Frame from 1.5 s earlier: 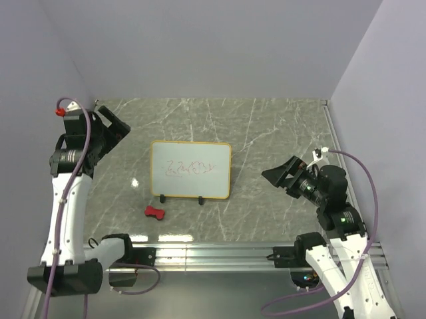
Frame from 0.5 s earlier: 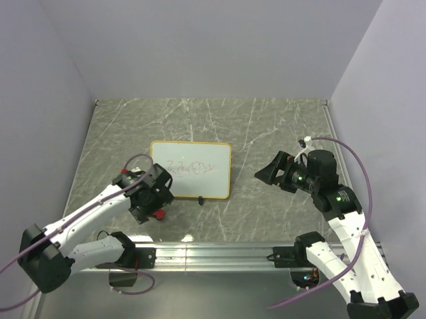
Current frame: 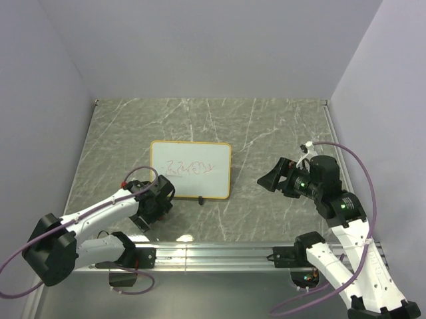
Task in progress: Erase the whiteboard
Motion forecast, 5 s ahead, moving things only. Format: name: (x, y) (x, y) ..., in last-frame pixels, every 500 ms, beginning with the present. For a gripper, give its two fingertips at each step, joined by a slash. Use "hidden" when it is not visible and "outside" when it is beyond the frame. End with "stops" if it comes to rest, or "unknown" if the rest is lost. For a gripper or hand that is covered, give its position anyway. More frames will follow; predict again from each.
red bone-shaped eraser: hidden hidden (153, 213) hidden hidden hidden hidden hidden (208, 160) (196, 157) hidden
robot's left gripper: (149, 227)/(166, 212) (148, 222)/(162, 207) (149, 219)/(155, 212) (151, 205)/(151, 204) (187, 178)/(187, 178) (212, 167)/(213, 167) (214, 168)/(215, 168) (217, 169)/(217, 169) (212, 163)/(212, 163) (195, 159)/(195, 159) (218, 170)/(219, 170)
robot's right gripper: (258, 180)/(274, 185) (258, 182)/(274, 187) (258, 183)/(275, 188) (255, 179)/(271, 184) (241, 157)/(255, 162) (224, 150)/(238, 153) (220, 153)/(230, 155) (222, 155)/(226, 156) stops

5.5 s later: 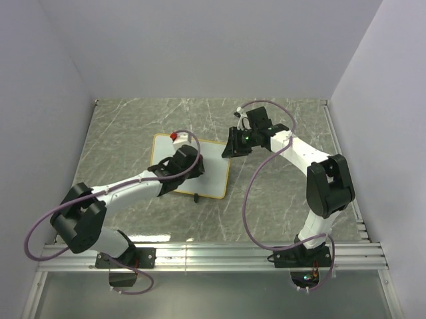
yellow-framed whiteboard: (190, 166) (190, 165) (190, 164) (190, 163) (190, 163) (191, 162) (192, 162) (193, 161) (193, 160) (193, 158) (192, 156)
red bone-shaped eraser: (200, 164) hidden hidden hidden hidden hidden hidden (174, 162) (173, 150) (173, 147) (174, 145)
robot's left gripper: (199, 167)/(200, 167) (205, 170)/(205, 170) (192, 163)/(192, 163) (177, 154)/(177, 154) (196, 184)/(196, 184) (184, 161)/(185, 161) (171, 155)/(172, 155) (179, 173)/(179, 173) (168, 147)/(168, 147) (168, 157)/(169, 157) (174, 156)/(175, 156)

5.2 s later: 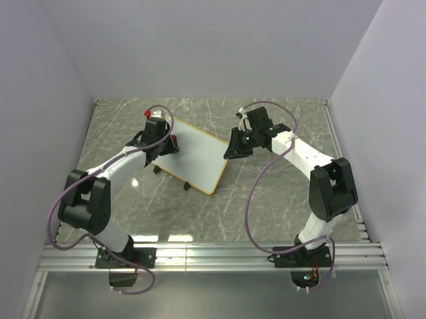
red bone-shaped eraser: (174, 144) (176, 142) (177, 144) (173, 144) (166, 141) (176, 135) (172, 134) (156, 136) (143, 136) (136, 171) (134, 182)
robot's left gripper: (175, 147)/(175, 147) (175, 133)/(176, 132) (173, 141)/(174, 141) (175, 147)/(175, 147) (165, 147)/(165, 147) (183, 133)/(184, 133) (170, 145)/(170, 144) (159, 134)/(160, 133) (142, 135)/(143, 135) (133, 178)/(143, 172) (128, 168)/(142, 160)
robot's right gripper: (225, 157)/(227, 158) (225, 157)/(227, 158) (225, 158)/(227, 158) (225, 157)/(227, 158) (225, 157)/(227, 158) (225, 157)/(227, 157) (226, 160)/(228, 160) (226, 160)/(230, 160) (225, 150)/(240, 150) (246, 154)/(262, 153) (255, 164)/(273, 163)

